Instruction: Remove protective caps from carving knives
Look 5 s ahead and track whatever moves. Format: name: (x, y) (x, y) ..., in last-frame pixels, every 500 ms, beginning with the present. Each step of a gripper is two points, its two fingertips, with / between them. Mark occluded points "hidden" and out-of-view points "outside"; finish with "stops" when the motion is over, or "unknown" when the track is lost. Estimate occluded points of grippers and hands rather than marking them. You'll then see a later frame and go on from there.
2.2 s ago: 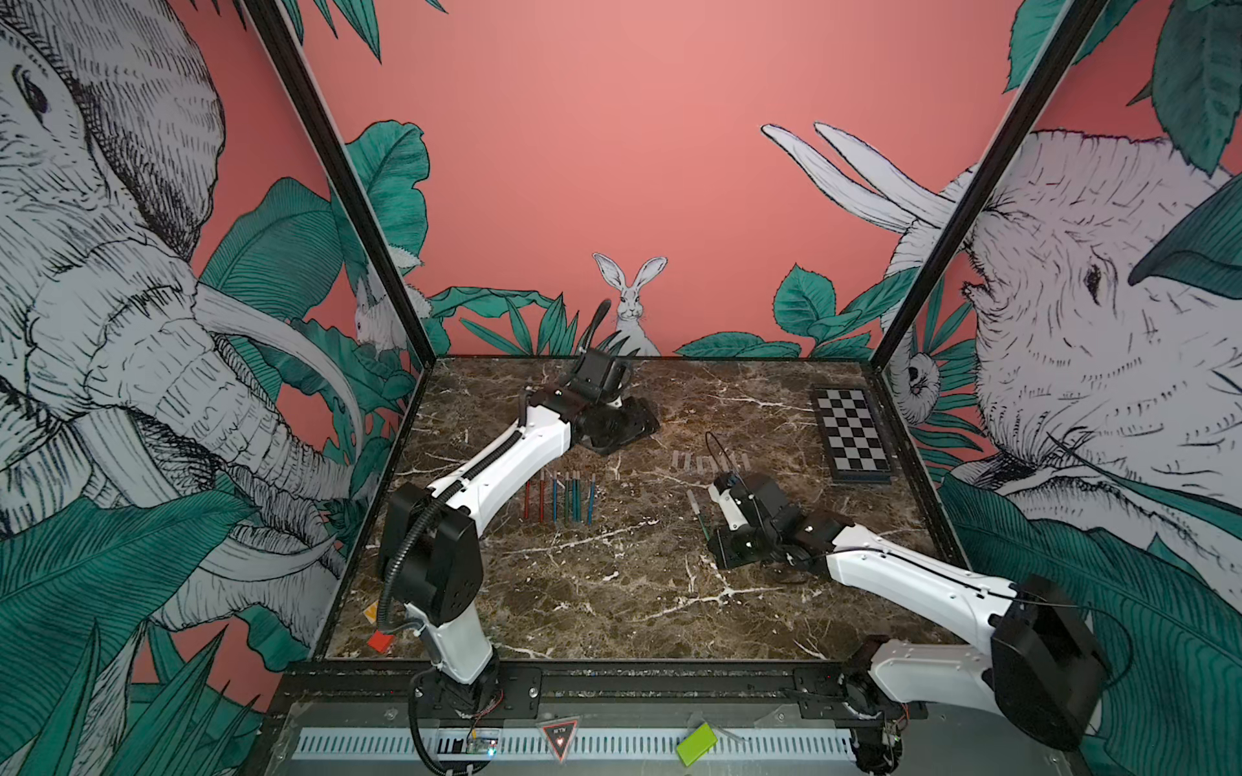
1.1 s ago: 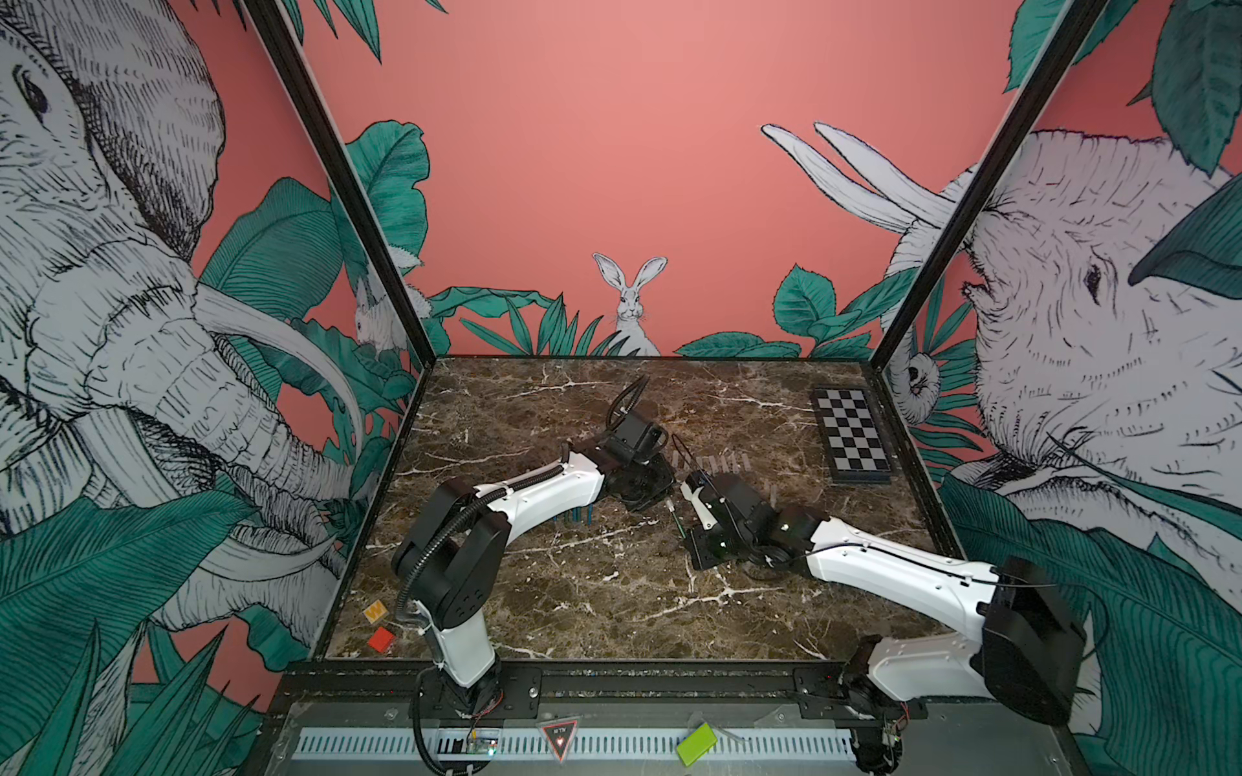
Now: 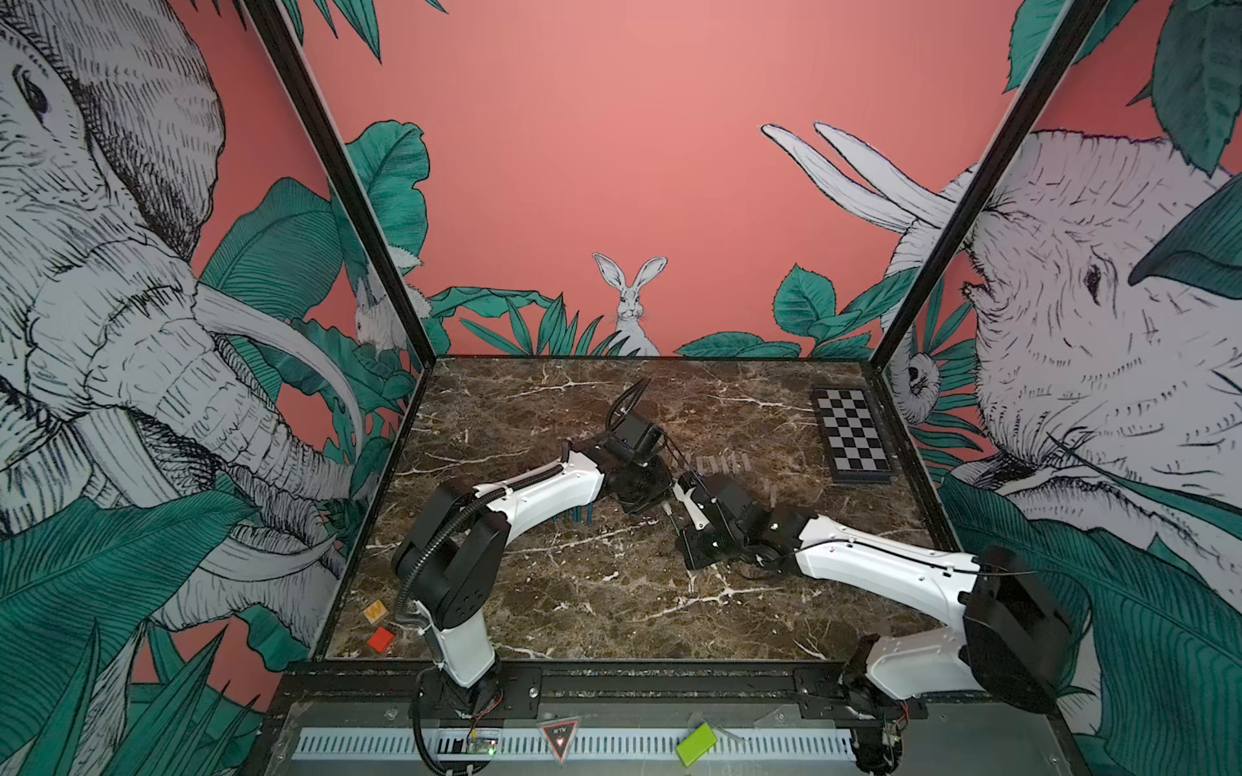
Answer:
robot's left gripper: (669, 498)/(672, 497) (663, 484)/(665, 483) (642, 435)/(645, 433) (547, 441)/(550, 440) (494, 479)/(498, 479) stops
robot's right gripper: (678, 545)/(680, 544) (673, 540)/(675, 540) (705, 584)/(707, 583) (668, 537)/(671, 537) (612, 513)/(614, 514) (602, 512)/(604, 512) (601, 513)/(604, 513) (600, 512)/(605, 512) (596, 506)/(598, 506) stops

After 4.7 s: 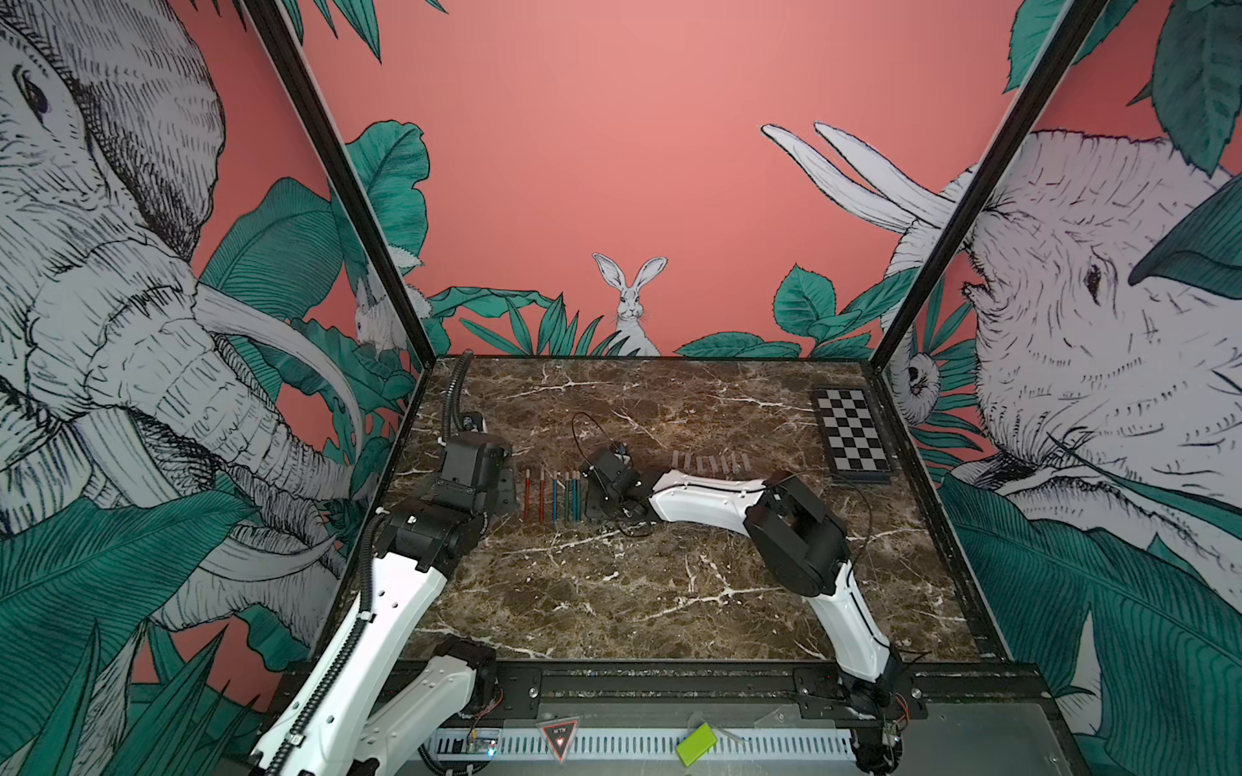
green carving knife: hidden hidden (617, 502) (631, 501) (642, 501) (651, 501) stops
robot's left gripper: (487, 476)/(491, 475) (487, 476)/(491, 475) (495, 479)/(499, 478) (507, 479)/(511, 479) (567, 450)/(570, 450) (641, 443)/(644, 443) (664, 450)/(666, 451) (667, 452)/(669, 452) (664, 454)/(669, 455) (663, 453)/(670, 454) (633, 387)/(659, 385)
robot's right gripper: (596, 504)/(600, 505) (594, 503)/(604, 505) (618, 480)/(644, 482) (660, 521)/(688, 517) (670, 525)/(697, 523) (721, 525)/(749, 525) (738, 537)/(768, 537) (738, 544)/(767, 544) (737, 545)/(766, 544) (736, 545)/(765, 546) (718, 549)/(746, 548)

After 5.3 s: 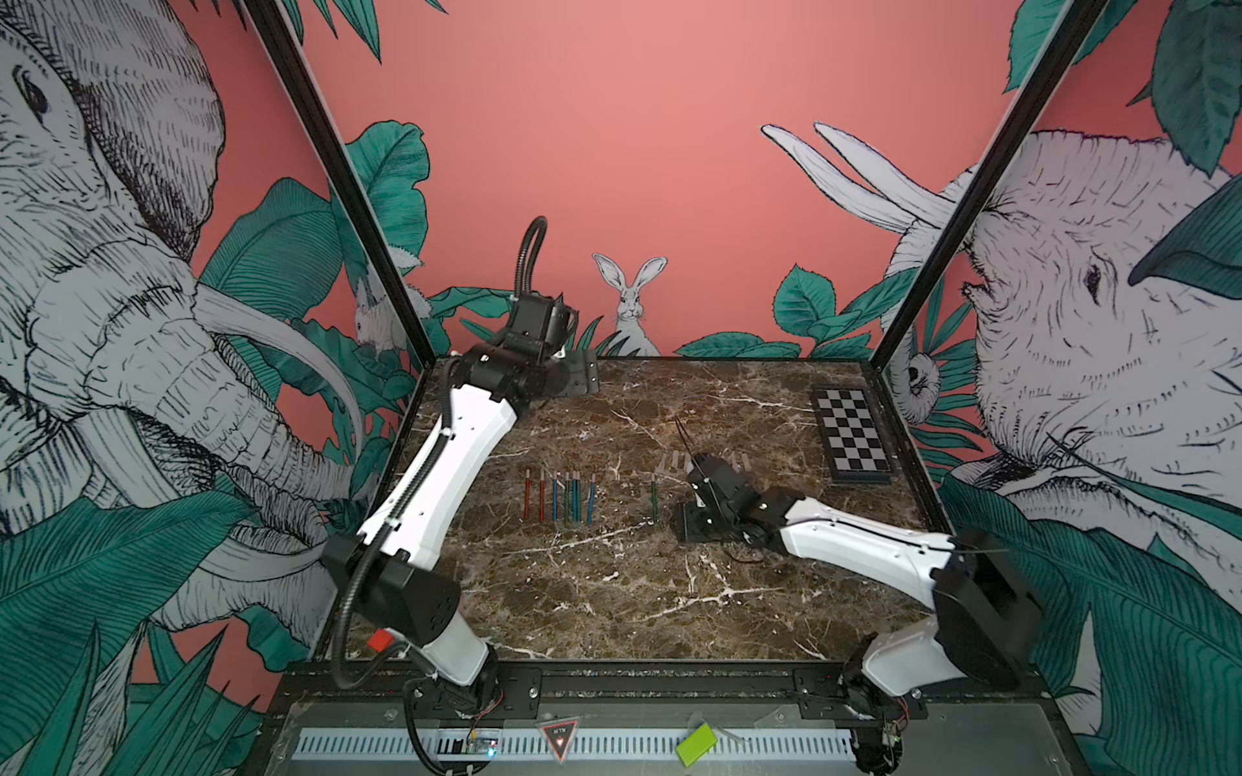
robot's left gripper: (551, 377)/(597, 372) (463, 461)/(523, 457) (449, 473)/(509, 468) stops
robot's right gripper: (672, 524)/(697, 523) (644, 509)/(662, 508) (649, 505)/(657, 505) (646, 507)/(647, 507) (614, 506)/(615, 506) (601, 508)/(603, 509) (601, 508)/(603, 509) (601, 509)/(603, 510) (600, 509)/(602, 509) (597, 508)/(605, 509) (600, 511)/(612, 512)

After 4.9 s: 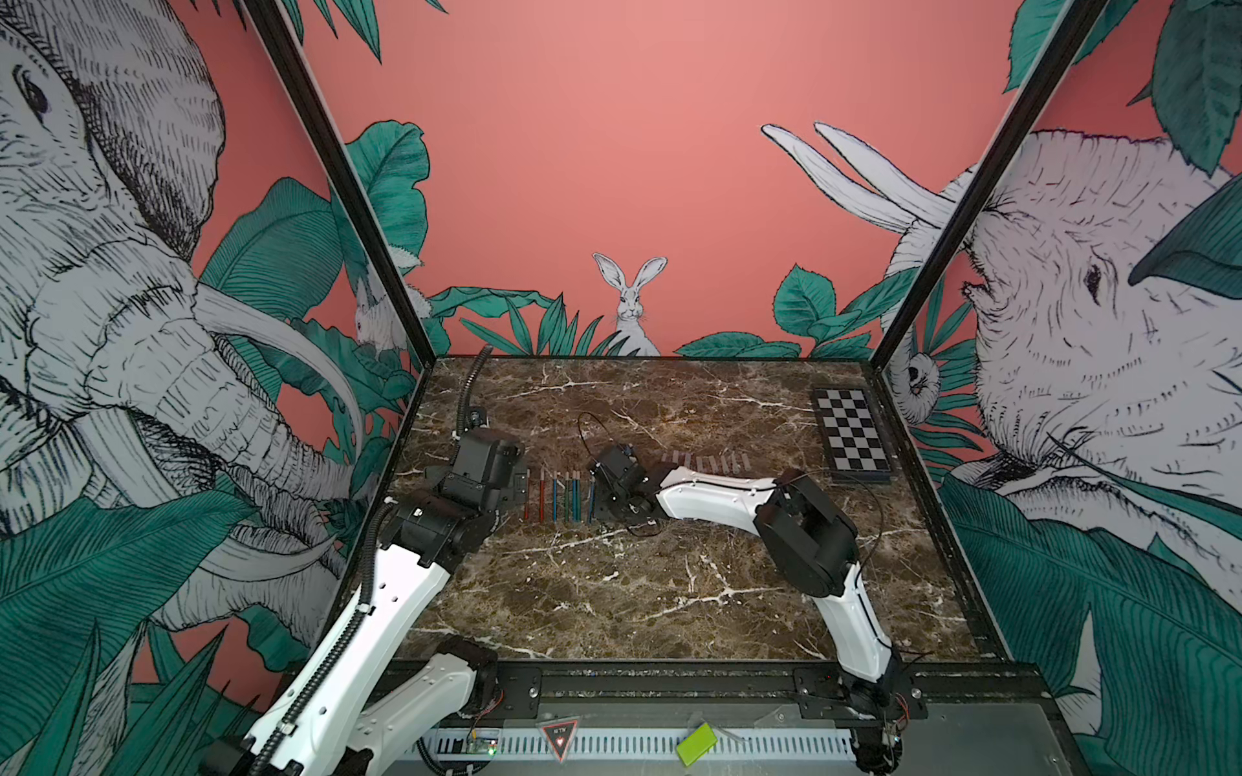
blue carving knife: hidden hidden (769, 528) hidden hidden hidden hidden (695, 525) (689, 532) (684, 538) (681, 541)
translucent protective cap: hidden hidden hidden (769, 502) (765, 501) (765, 497) (722, 497) (683, 498) (678, 505) stops
robot's left gripper: (450, 473)/(509, 469) (450, 473)/(509, 469) (498, 477)/(553, 481) (527, 488)/(581, 489) (532, 494)/(584, 493) (535, 495)/(587, 493) (566, 496)/(612, 484) (624, 492)/(666, 478) (643, 503)/(681, 489) (650, 507)/(683, 496) (662, 503)/(680, 497)
robot's right gripper: (599, 509)/(609, 511) (619, 494)/(641, 494) (754, 532)/(777, 534) (767, 537)/(779, 539) (768, 536)/(773, 537) (769, 533)/(771, 533) (745, 529)/(747, 529) (701, 557)/(703, 556) (693, 559)/(695, 558) (688, 561)/(689, 561) (684, 563)/(685, 563)

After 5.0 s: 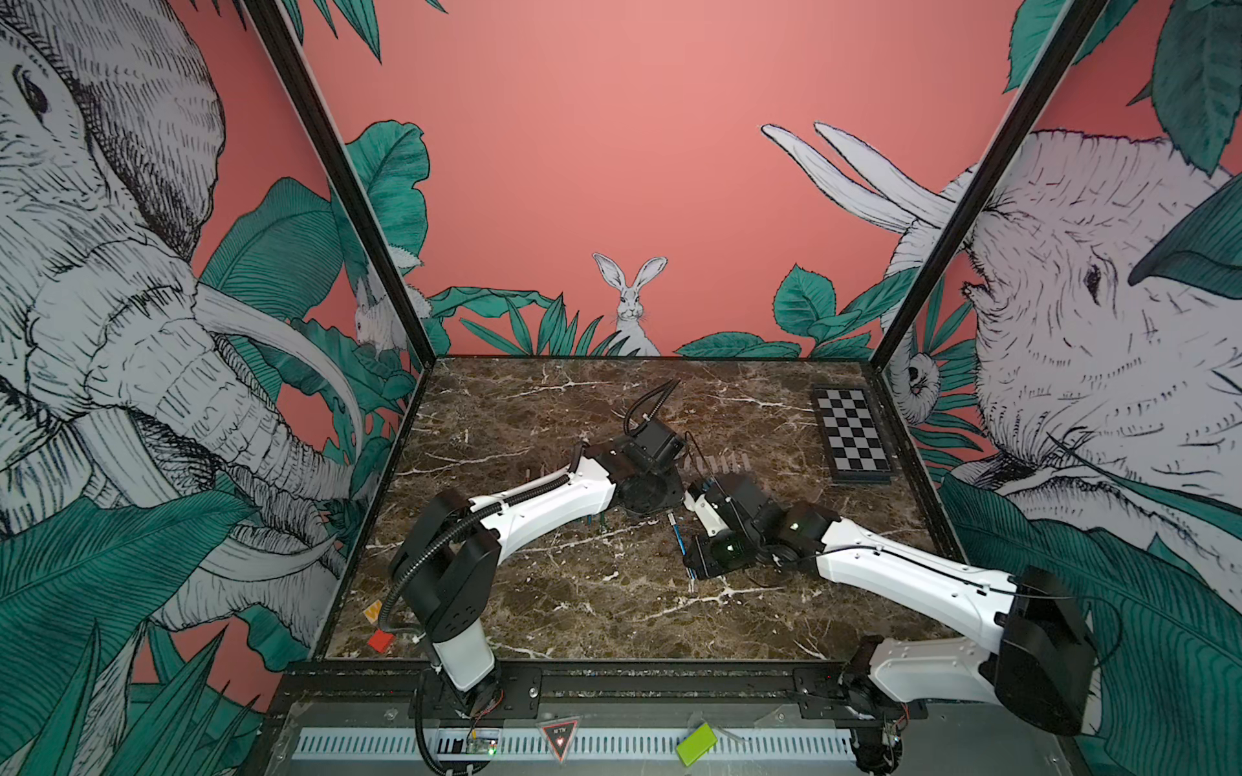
blue carving knife: (681, 541) (681, 541) (681, 541) (681, 541) (681, 541) (682, 547) (684, 560) (687, 573) (691, 585) stops
robot's left gripper: (662, 503)/(680, 497) (668, 499)/(674, 496) (672, 492)/(675, 491) (669, 487)/(673, 486) (670, 485)/(673, 484) (669, 488)/(672, 487) (669, 488)/(672, 487) (663, 513)/(667, 511) (660, 515)/(664, 513) (600, 446)/(603, 445) (510, 463)/(514, 462)
robot's right gripper: (684, 563)/(685, 563) (683, 564)/(685, 564) (683, 564)/(684, 563) (682, 559)/(684, 559) (682, 557)/(683, 556) (684, 555)/(686, 555) (684, 554)/(687, 554) (684, 561)/(687, 561) (677, 571)/(691, 566) (683, 589)/(695, 584) (680, 586)/(682, 585)

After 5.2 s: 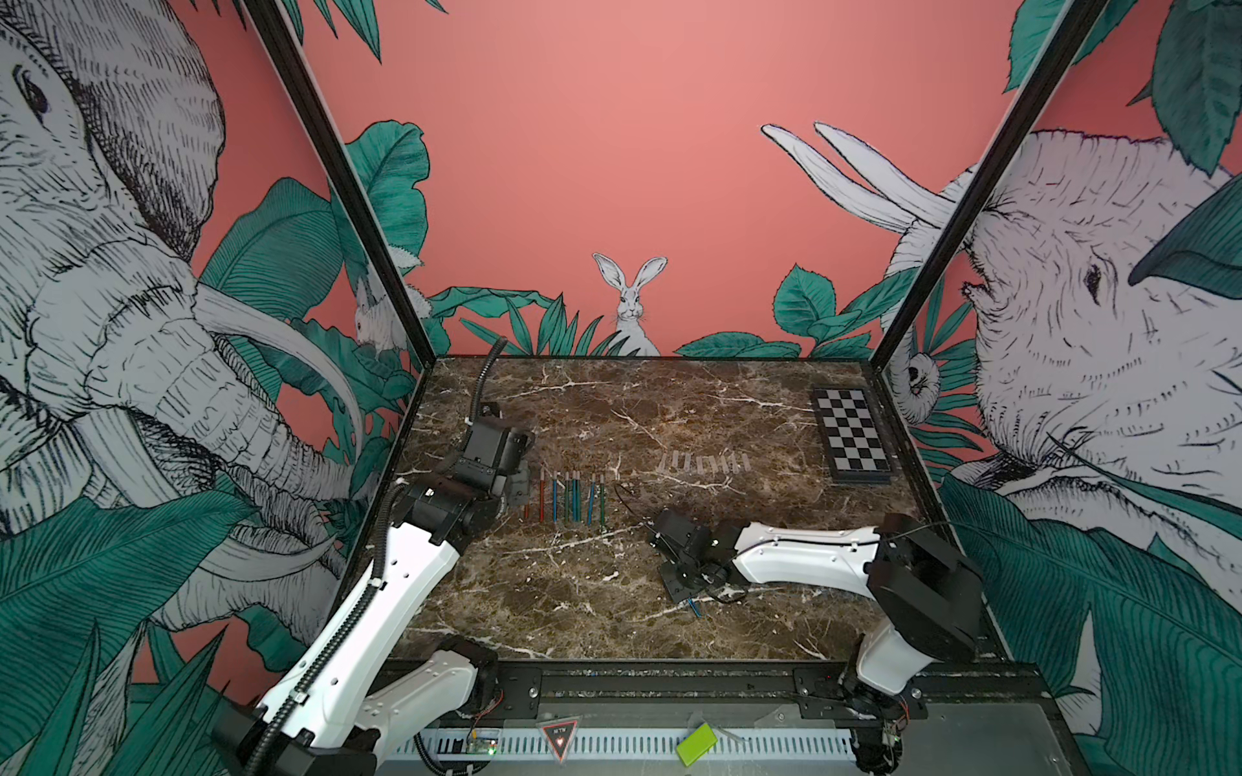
blue carving knife: (685, 592) (635, 543) (615, 514) stops
robot's left gripper: (498, 472)/(502, 471) (491, 474)/(495, 473) (491, 473)/(496, 473) (492, 474)/(496, 473) (492, 474)/(496, 474) (503, 474)/(507, 474) (575, 458)/(579, 459) (634, 449)/(637, 450) (647, 457)/(650, 457) stops
robot's right gripper: (675, 581)/(676, 580) (629, 526)/(630, 525) (612, 503)/(614, 503) (611, 496)/(613, 497) (606, 493)/(616, 494) (614, 471)/(632, 472) (695, 471)/(735, 464) (752, 515)/(804, 502) (758, 528)/(810, 514) stops

